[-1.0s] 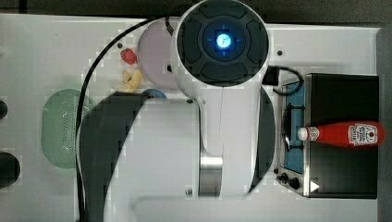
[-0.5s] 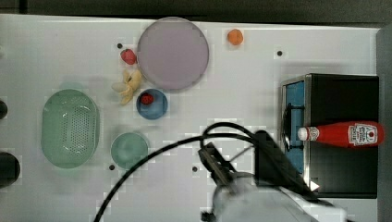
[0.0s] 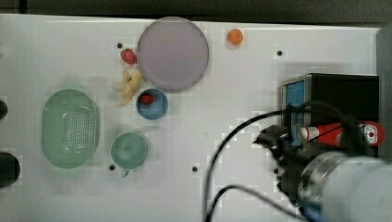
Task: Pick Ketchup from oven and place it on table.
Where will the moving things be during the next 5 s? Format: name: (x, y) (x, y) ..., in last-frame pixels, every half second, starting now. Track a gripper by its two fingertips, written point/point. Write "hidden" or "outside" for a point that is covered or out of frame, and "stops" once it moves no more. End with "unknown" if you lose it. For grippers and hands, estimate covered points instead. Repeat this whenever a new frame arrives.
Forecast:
red ketchup bottle: (343, 134) (343, 134) (343, 134) (344, 135) (342, 136) (339, 134) (341, 128) (331, 112) hidden hidden hidden
robot gripper: (294, 156)/(294, 190) (331, 129)/(331, 160) (347, 122)/(347, 152) (346, 123)/(346, 150) (342, 128)/(340, 146) (341, 125)/(338, 143) (344, 119)/(342, 137) (331, 100)/(334, 122) (271, 104)/(279, 116) (210, 107)/(225, 111) (187, 114)/(203, 114)

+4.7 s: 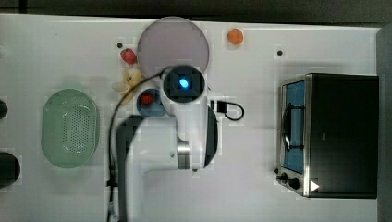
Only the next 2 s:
robot gripper: (184, 109)/(201, 109) (189, 119)/(205, 119) (191, 117)/(212, 117) (195, 127)/(225, 127) (204, 158)/(245, 158)

